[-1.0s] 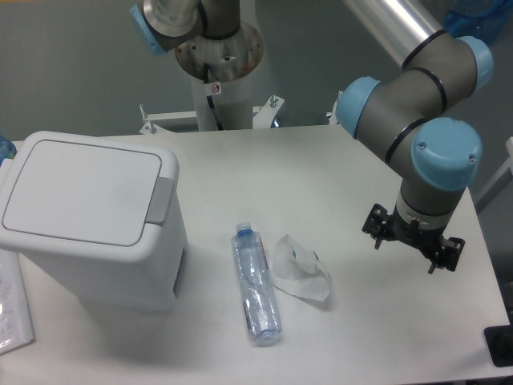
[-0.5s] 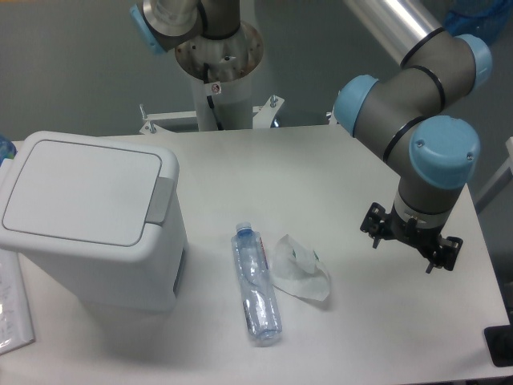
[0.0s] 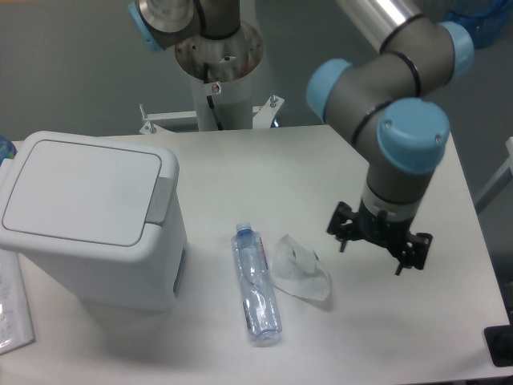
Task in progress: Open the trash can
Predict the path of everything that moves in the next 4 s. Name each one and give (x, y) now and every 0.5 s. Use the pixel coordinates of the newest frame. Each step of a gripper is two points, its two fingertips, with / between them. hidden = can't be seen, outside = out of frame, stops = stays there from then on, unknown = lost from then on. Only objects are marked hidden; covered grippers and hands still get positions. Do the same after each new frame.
white trash can lid: (82, 192) (82, 192) (82, 192) (82, 192) (82, 192) (79, 186) (24, 156) (9, 154) (8, 154)
gripper: (399, 269)/(349, 247) (345, 262)/(287, 245) (274, 229)/(215, 204) (224, 231)/(169, 205) (222, 232)/(168, 207) (219, 234)/(166, 208) (219, 234)/(166, 208) (240, 234)/(182, 209) (364, 259)/(302, 251)

